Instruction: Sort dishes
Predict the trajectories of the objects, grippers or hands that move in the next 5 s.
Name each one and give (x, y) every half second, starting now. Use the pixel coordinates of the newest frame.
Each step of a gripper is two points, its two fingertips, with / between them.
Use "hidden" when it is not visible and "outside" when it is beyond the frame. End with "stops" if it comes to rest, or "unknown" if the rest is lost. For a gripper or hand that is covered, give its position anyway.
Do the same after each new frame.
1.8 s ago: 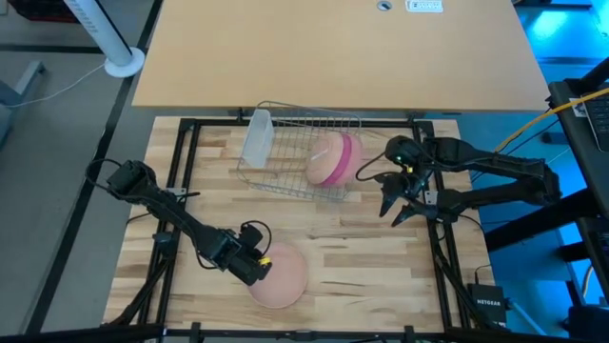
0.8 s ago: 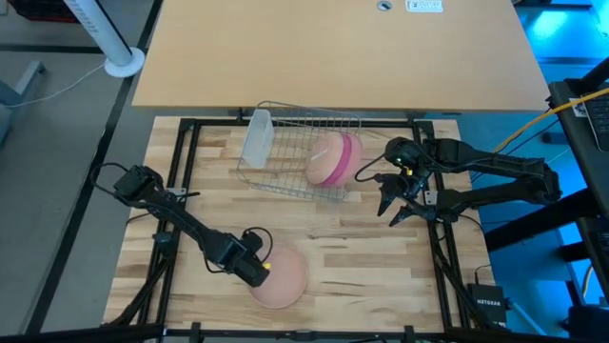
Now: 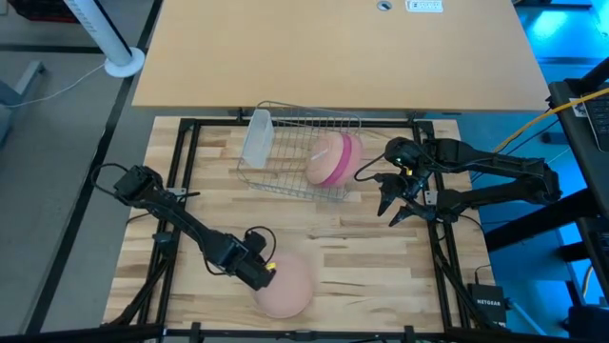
light pink plate: (282, 285) (296, 254) (302, 190) (308, 138) (312, 136) (316, 139) (315, 145) (318, 152) stops
robot's left gripper: (259, 263)/(259, 264) (269, 234)/(269, 234) (267, 171)/(267, 171) (274, 129)/(274, 129) (293, 124)/(293, 124) (299, 123)/(299, 123) (304, 132)/(304, 132) (312, 147)/(312, 147) (315, 151)/(315, 151) (321, 160)/(321, 161) (321, 162)/(321, 162)
robot's right gripper: (390, 226)/(379, 217) (384, 223)/(375, 212) (385, 222)/(376, 212) (384, 220)/(375, 209) (369, 197)/(366, 184) (364, 193)/(361, 179) (359, 195)/(356, 182) stops

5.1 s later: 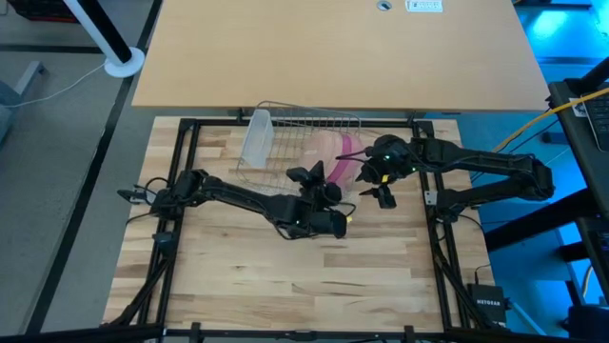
robot's left gripper: (321, 161)/(321, 161) (317, 158)/(317, 158) (267, 180)/(267, 180) (257, 204)/(257, 204) (287, 235)/(287, 235) (287, 217)/(287, 217) (259, 209)/(259, 209) (257, 206)/(257, 206) (257, 194)/(257, 194) (252, 202)/(252, 202) (243, 207)/(243, 207)
robot's right gripper: (359, 195)/(356, 182) (373, 186)/(371, 172) (407, 177)/(405, 163) (385, 186)/(383, 174) (374, 193)/(373, 182) (371, 190)/(372, 179) (371, 192)/(372, 182) (372, 191)/(374, 181) (374, 198)/(377, 188) stops

